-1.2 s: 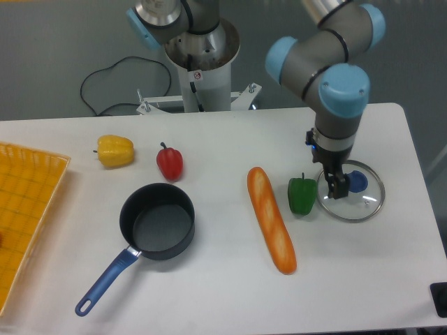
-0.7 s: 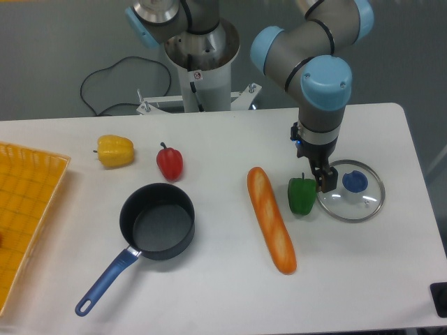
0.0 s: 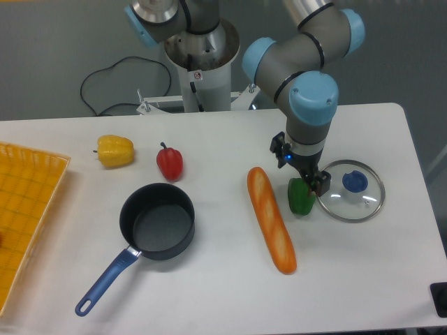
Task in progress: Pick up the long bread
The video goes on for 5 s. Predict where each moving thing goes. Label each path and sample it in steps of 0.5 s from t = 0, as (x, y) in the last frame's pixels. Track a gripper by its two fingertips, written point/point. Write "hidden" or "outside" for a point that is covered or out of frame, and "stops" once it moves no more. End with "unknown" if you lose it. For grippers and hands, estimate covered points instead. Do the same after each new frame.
gripper: (310, 193)/(282, 168) (300, 209)/(264, 193) (301, 217)/(263, 205) (302, 219)/(264, 211) (303, 229)/(265, 221) (308, 240)/(269, 235) (307, 242)/(269, 237) (309, 243)/(271, 239) (313, 244)/(275, 240) (313, 247)/(275, 243) (312, 248)/(274, 247)

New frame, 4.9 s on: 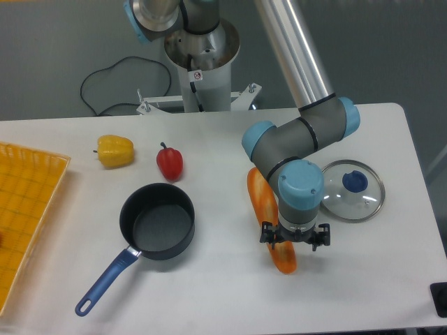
long orange baguette: (271, 220) (271, 220) (271, 220) (271, 220) (271, 220) (271, 220) (271, 220) (269, 221) (262, 220) (255, 219) (240, 208)
gripper: (314, 247)/(276, 246) (308, 248)/(271, 247) (304, 250)/(267, 248) (303, 251)/(266, 249) (304, 252)/(268, 250) (303, 252)/(269, 250) (300, 252)/(270, 251) (294, 253)/(277, 252) (288, 253)/(284, 253) (280, 252)/(276, 251) (244, 233)/(240, 232)

